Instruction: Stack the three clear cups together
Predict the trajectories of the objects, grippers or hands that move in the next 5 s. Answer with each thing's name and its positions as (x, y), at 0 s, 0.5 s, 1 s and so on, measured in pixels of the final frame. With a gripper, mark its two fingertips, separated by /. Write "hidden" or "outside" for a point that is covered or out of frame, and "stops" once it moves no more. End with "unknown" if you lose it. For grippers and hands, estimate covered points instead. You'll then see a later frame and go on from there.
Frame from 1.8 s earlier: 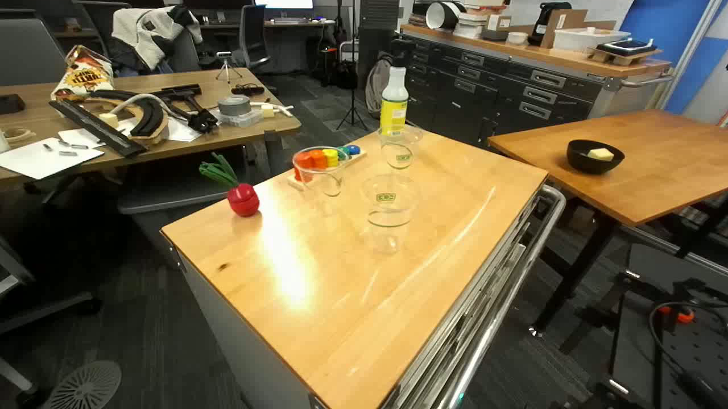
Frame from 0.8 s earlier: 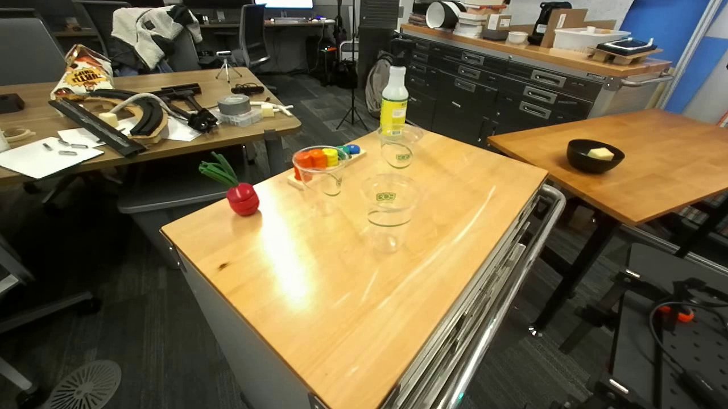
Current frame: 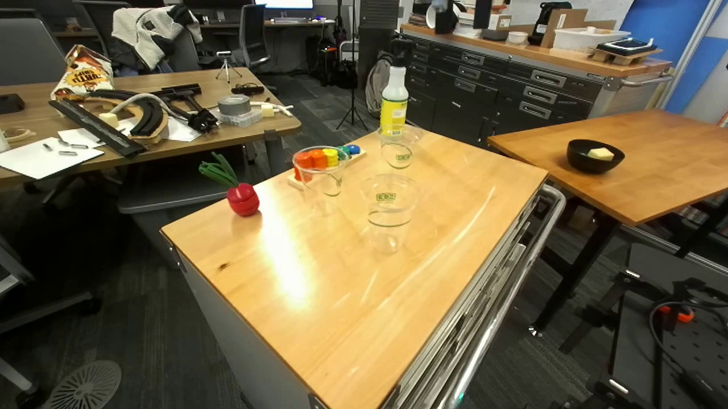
clear plastic cup: (398, 152) (398, 152) (398, 152) (398, 152) (398, 152) (395, 151) (395, 150) (413, 97) (431, 84) (424, 109) (412, 130)
gripper: (481, 28)/(446, 34) (446, 78)/(414, 91) (438, 105)/(407, 119) (430, 118)/(400, 133) (424, 132)/(400, 143) (412, 141)/(405, 144) (412, 143)/(410, 144) (431, 95)/(429, 94) (452, 62)/(450, 61) (447, 101)/(445, 101) (431, 114)/(429, 115)

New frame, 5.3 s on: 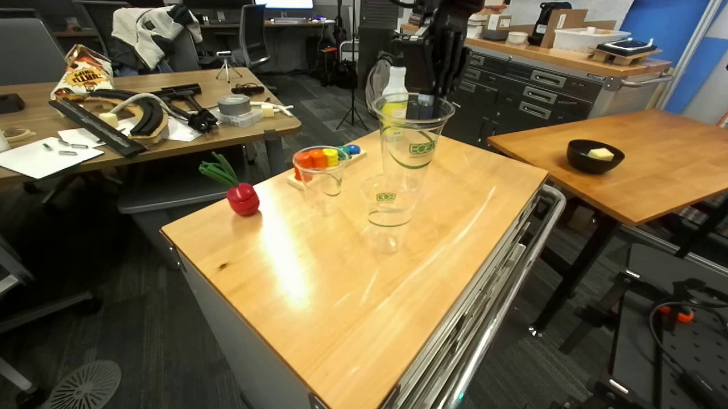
clear plastic cup: (411, 139) (398, 151) (395, 171) (395, 206) stops
clear plastic cup: (322, 180) (322, 180) (322, 180) (322, 180) (322, 180) (322, 180) (322, 179) (324, 174) (325, 169) (335, 155) (376, 108)
gripper: (428, 127)/(426, 127) (414, 138)/(412, 139) (413, 149)/(407, 151) (421, 145)/(398, 151) (413, 115)/(380, 121) (383, 121)/(345, 126) (367, 142)/(330, 150) (360, 147)/(325, 156) (353, 162)/(340, 166) (345, 148)/(343, 149) (385, 96)/(383, 96)

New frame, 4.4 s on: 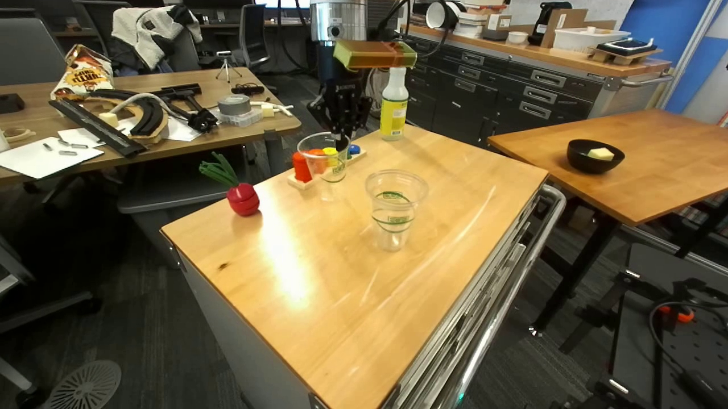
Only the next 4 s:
clear plastic cup: (326, 165) (368, 117) (409, 70) (416, 89) (419, 119) (421, 147) (409, 150) (405, 169) (399, 200)
gripper: (345, 152)/(342, 153) (372, 111)/(370, 111) (430, 49)/(428, 49) (454, 68)/(452, 68) (440, 102)/(438, 102) (437, 131)/(435, 131) (425, 131)/(423, 132) (421, 147)/(419, 148) (420, 154)/(408, 162)

